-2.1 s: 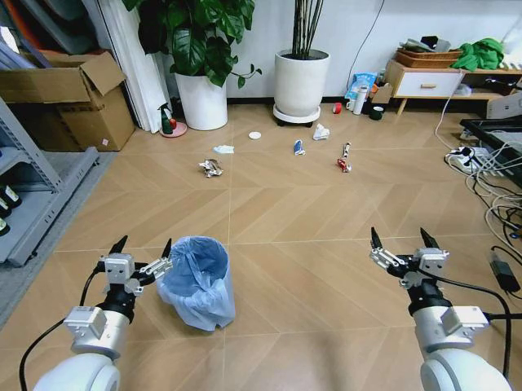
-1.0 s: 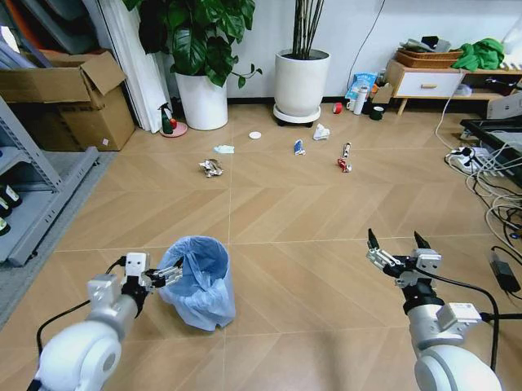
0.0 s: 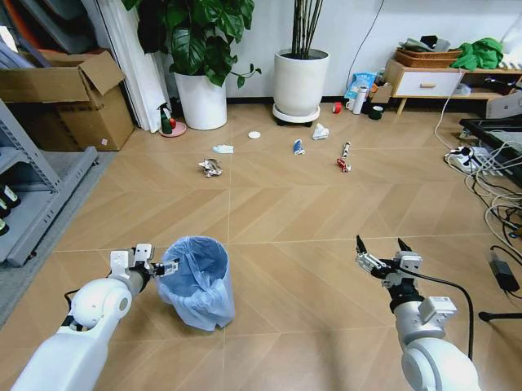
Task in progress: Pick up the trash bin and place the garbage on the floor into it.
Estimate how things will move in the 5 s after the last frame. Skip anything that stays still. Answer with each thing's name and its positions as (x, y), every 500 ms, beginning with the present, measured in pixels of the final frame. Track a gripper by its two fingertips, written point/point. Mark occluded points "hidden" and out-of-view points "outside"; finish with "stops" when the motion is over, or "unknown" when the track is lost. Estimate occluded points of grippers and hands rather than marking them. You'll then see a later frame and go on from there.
trash bin with blue liner: (197, 282) (197, 282) (196, 282) (195, 281) (195, 273) (192, 266) (198, 267) (201, 267) (202, 269) stops
crumpled brown and white paper: (211, 168) (211, 168) (211, 168) (211, 168) (211, 168) (211, 168) (211, 168) (214, 177) (218, 192) (227, 213) (240, 235)
light blue tissue: (223, 149) (223, 149) (223, 149) (223, 149) (223, 149) (223, 149) (223, 149) (227, 156) (232, 169) (240, 183) (252, 200)
white round lid: (254, 135) (254, 135) (254, 135) (254, 135) (254, 135) (254, 135) (254, 135) (259, 141) (264, 152) (275, 165) (288, 177)
robot's left gripper: (148, 256)/(177, 256) (154, 264)/(180, 263) (158, 265)/(179, 265) (166, 266)/(171, 266) (168, 261)/(168, 261) (157, 253)/(157, 253) (164, 256)/(164, 256) (166, 256)/(166, 256) (167, 257)/(167, 257) stops

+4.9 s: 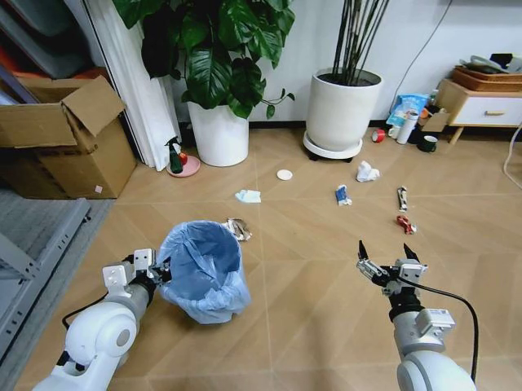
trash bin with blue liner: (204, 271) (204, 274) (203, 275) (202, 276) (202, 276) (201, 276) (201, 276) (201, 277) (200, 278) (196, 280) (201, 282)
crumpled brown and white paper: (237, 230) (256, 256) (280, 289) (294, 317) (298, 326) (299, 330) (297, 330) (293, 329) (293, 317) (296, 264) (272, 216)
light blue tissue: (248, 196) (266, 214) (287, 237) (298, 256) (300, 262) stops
white round lid: (285, 174) (303, 189) (324, 208) (337, 223) (339, 228) (340, 230) (340, 230) (340, 230) (340, 230) (340, 230) hidden
robot's right gripper: (401, 245)/(363, 243) (401, 245)/(363, 243) (401, 247)/(363, 244) (394, 250)/(357, 248) (343, 271)/(316, 279) (319, 306)/(299, 322) (306, 318)/(287, 334) (295, 323)/(285, 331) (293, 317)/(293, 317) (301, 277)/(301, 277) (290, 193)/(289, 193)

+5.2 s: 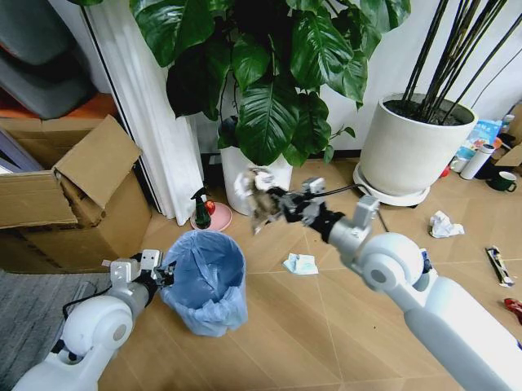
trash bin with blue liner: (204, 283) (207, 277) (208, 273) (207, 271) (204, 272) (202, 273) (204, 276) stops
crumpled brown and white paper: (258, 197) (218, 230) (204, 250) (202, 265) (206, 274) (204, 274) (207, 276) stops
robot's left gripper: (174, 264)/(174, 264) (177, 259)/(177, 259) (179, 255)/(179, 255) (178, 252)/(178, 252) (174, 256)/(174, 256) (173, 254)/(173, 254) (175, 256)/(175, 256) stops
robot's right gripper: (269, 187)/(269, 188) (222, 221)/(222, 221) (216, 232)/(203, 242) (213, 231)/(188, 249) (224, 202)/(198, 218) (299, 216)/(276, 222) (317, 263)/(296, 266) (319, 265)/(298, 267) (318, 264)/(297, 265) (317, 266)/(297, 267) (314, 267)/(297, 268)

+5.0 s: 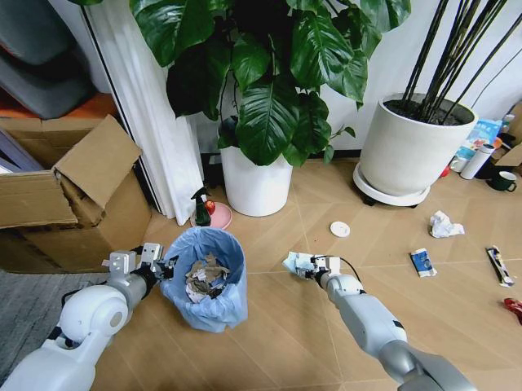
light blue tissue: (299, 263) (303, 261) (302, 254) (285, 225) (255, 204) (214, 213) (196, 248) (198, 274) (208, 280) (210, 281) (212, 283)
robot's right gripper: (314, 267)/(297, 268) (308, 267)/(303, 267) (306, 265)/(306, 265) (298, 235)/(298, 235) (260, 205)/(259, 205) (223, 228)/(223, 228) (216, 244)/(206, 251) (217, 242)/(194, 260) (268, 201)/(243, 214) (302, 205)/(277, 211) (329, 209)/(303, 211)

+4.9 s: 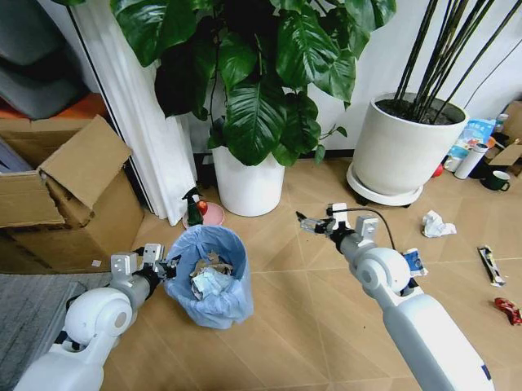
trash bin with blue liner: (208, 276) (209, 278) (210, 279) stops
light blue tissue: (212, 283) (213, 284) (214, 286) stops
white round lid: hidden hidden (310, 230) (298, 230) (286, 231) (273, 231) (259, 231) (257, 234) (257, 240) (258, 252) (259, 264)
robot's right gripper: (324, 210)/(299, 212) (354, 213)/(328, 214) (371, 225)/(343, 226) (368, 231)/(340, 231) (368, 233)/(340, 233) (366, 236)/(338, 235) (364, 237)/(337, 236) (365, 236)/(338, 235) (363, 238)/(335, 237) (358, 239)/(331, 239) (357, 242)/(330, 242)

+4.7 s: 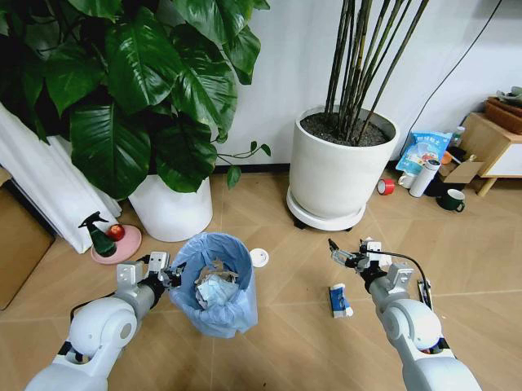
trash bin with blue liner: (213, 284) (209, 282) (205, 281) (197, 278) (194, 276) (197, 275) (199, 275) stops
crumpled brown and white paper: (216, 283) (212, 282) (209, 281) (201, 279) (198, 276) (201, 275) (204, 275) stops
light blue tissue: (217, 290) (213, 289) (209, 287) (202, 286) (199, 282) (202, 282) (204, 281) stops
white round lid: (259, 257) (259, 269) (259, 281) (259, 288) (259, 288) (259, 288) (259, 288) (263, 288) (268, 288) (269, 286) (270, 252)
robot's left gripper: (184, 264)/(184, 264) (183, 265)/(183, 265) (176, 263)/(176, 263) (168, 261)/(168, 261) (164, 257)/(164, 257) (168, 258)/(168, 258) (169, 257)/(169, 257) stops
robot's right gripper: (358, 240)/(331, 240) (357, 243)/(330, 243) (345, 247)/(319, 250) (298, 262)/(277, 273) (286, 277)/(267, 287) (284, 280)/(265, 289) (286, 277)/(267, 285) (283, 280)/(268, 286) (278, 283)/(273, 285) (275, 285)/(275, 285) (278, 248)/(278, 248)

